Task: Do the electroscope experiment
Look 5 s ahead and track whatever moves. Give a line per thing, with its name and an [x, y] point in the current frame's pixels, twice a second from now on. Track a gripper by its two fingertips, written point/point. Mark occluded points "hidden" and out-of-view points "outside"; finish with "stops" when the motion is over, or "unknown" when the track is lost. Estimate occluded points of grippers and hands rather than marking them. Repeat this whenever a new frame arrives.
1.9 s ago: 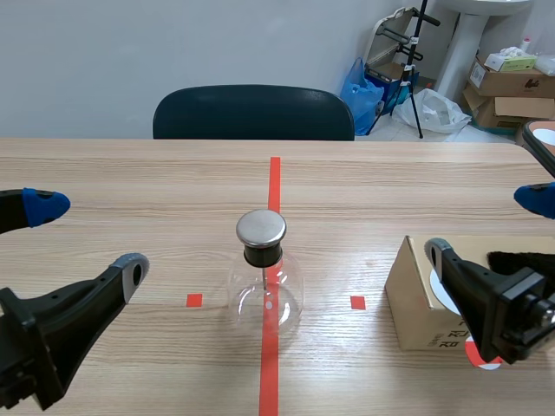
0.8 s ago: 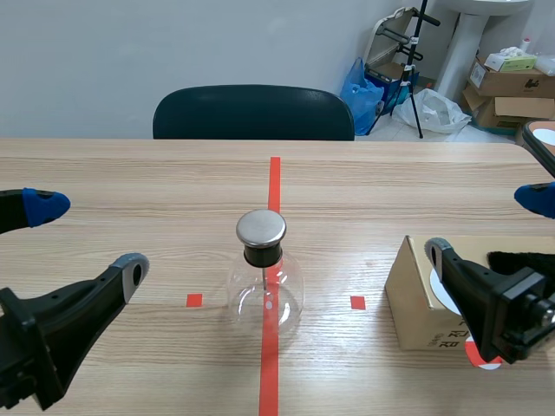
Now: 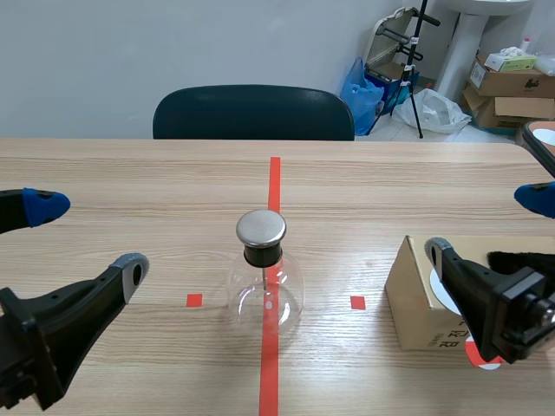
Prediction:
robot's right gripper: [436, 250]/[516, 204] [435, 258]/[514, 205] [454, 320]/[535, 254] [499, 398]/outside outside outside [476, 412]/[528, 339] [465, 386]/[510, 316] [454, 378]/[497, 308] [460, 378]/[502, 308] [474, 352]/[481, 340]

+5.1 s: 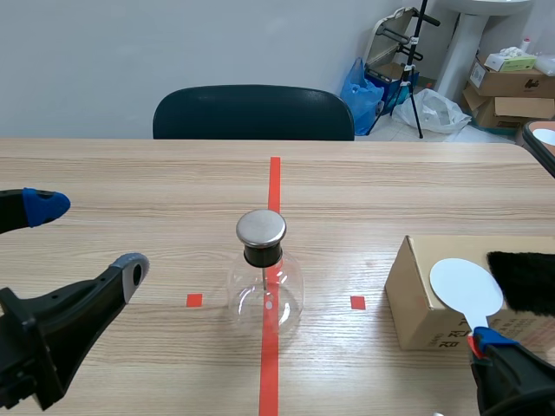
white paddle with red tape: [470, 305] [470, 305] [470, 305] [470, 305] [470, 305] [470, 305] [470, 305] [470, 305] [472, 281] [474, 252] [467, 224]
robot's right gripper: [477, 347]/[478, 345] [477, 347]/[478, 345] [477, 347]/[478, 345] [477, 347]/[478, 345] [477, 347]/[478, 345] [477, 347]/[478, 345] [477, 347]/[478, 345] [477, 347]/[478, 345] [477, 347]/[478, 345] [483, 337]/[484, 335] [487, 240]/[488, 239]

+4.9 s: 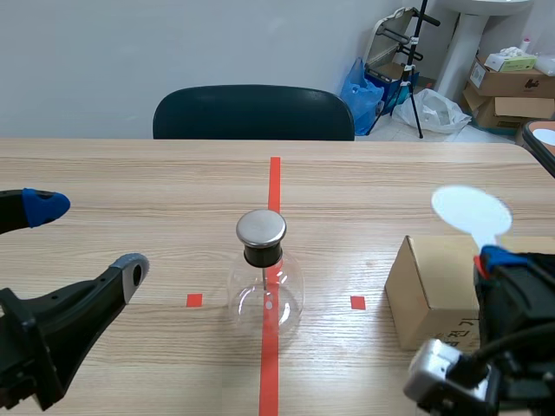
white paddle with red tape: [476, 228] [433, 206] [390, 184] [376, 204] [376, 214] stops
robot's left gripper: [74, 208]/[144, 259] [74, 208]/[144, 258] [130, 297]/[130, 297] [172, 292]/[172, 292] [219, 305]/[219, 305] [237, 306]/[237, 306] [226, 299]/[226, 299] [209, 293]/[209, 293] stops
robot's right gripper: [484, 266]/[485, 265] [440, 198]/[441, 196] [388, 218]/[389, 216] [374, 237]/[374, 236] [374, 247]/[374, 245] stops

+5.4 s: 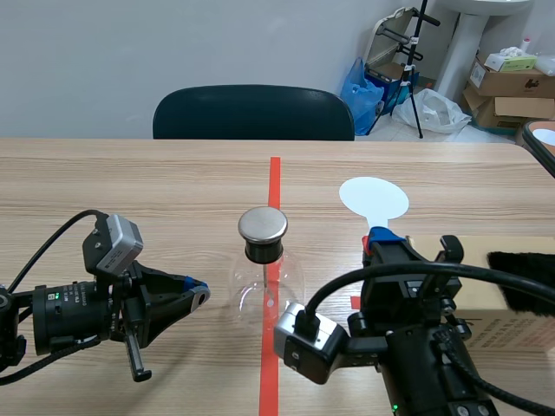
white paddle with red tape: [376, 212] [376, 212] [376, 212] [376, 212] [376, 212] [323, 220] [298, 224] [291, 226] [284, 229] [309, 226] [356, 221]
robot's right gripper: [374, 245]/[374, 244] [374, 245]/[374, 244] [374, 245]/[374, 244] [374, 245]/[374, 244] [373, 245]/[374, 244] [330, 252]/[331, 251] [279, 271]/[279, 270] [274, 274]/[274, 273] [274, 274]/[275, 272] [352, 248]/[353, 246] [410, 246]/[411, 244]

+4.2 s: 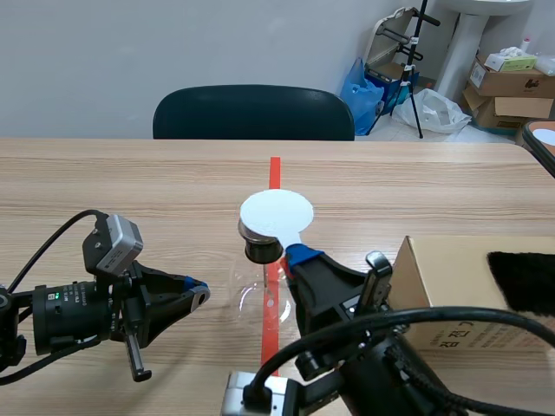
white paddle with red tape: [281, 230] [328, 224] [375, 219] [400, 216] [335, 224] [271, 233] [269, 233] [288, 228] [362, 215] [398, 213] [402, 213]
robot's right gripper: [294, 264]/[294, 263] [386, 245]/[386, 244] [412, 246]/[412, 245] [393, 245]/[394, 244] [317, 256]/[317, 255] [281, 271]/[281, 269] [280, 271]/[280, 270] [290, 267]/[290, 265] [365, 246]/[366, 245] [397, 245]/[398, 244] [397, 245]/[398, 244]

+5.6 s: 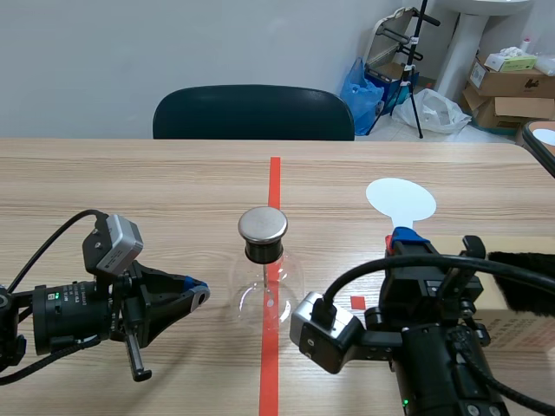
white paddle with red tape: [401, 213] [401, 213] [401, 213] [401, 213] [401, 213] [401, 213] [401, 213] [405, 211] [414, 205] [433, 248] [532, 258]
robot's left gripper: [208, 292]/[208, 292] [208, 292]/[208, 292] [208, 292]/[208, 292] [208, 292]/[208, 292] [208, 292]/[208, 292] [208, 292]/[208, 292] [208, 292]/[208, 292] [208, 292]/[208, 292] [208, 292]/[208, 292] [208, 292]/[208, 292] [188, 284]/[188, 284]
robot's right gripper: [397, 245]/[397, 244] [397, 245]/[397, 244] [397, 245]/[397, 244] [397, 245]/[397, 244] [397, 245]/[397, 244] [397, 245]/[397, 244] [397, 245]/[397, 244] [397, 245]/[397, 244] [406, 240]/[407, 238] [441, 286]/[442, 284] [547, 298]/[548, 297]

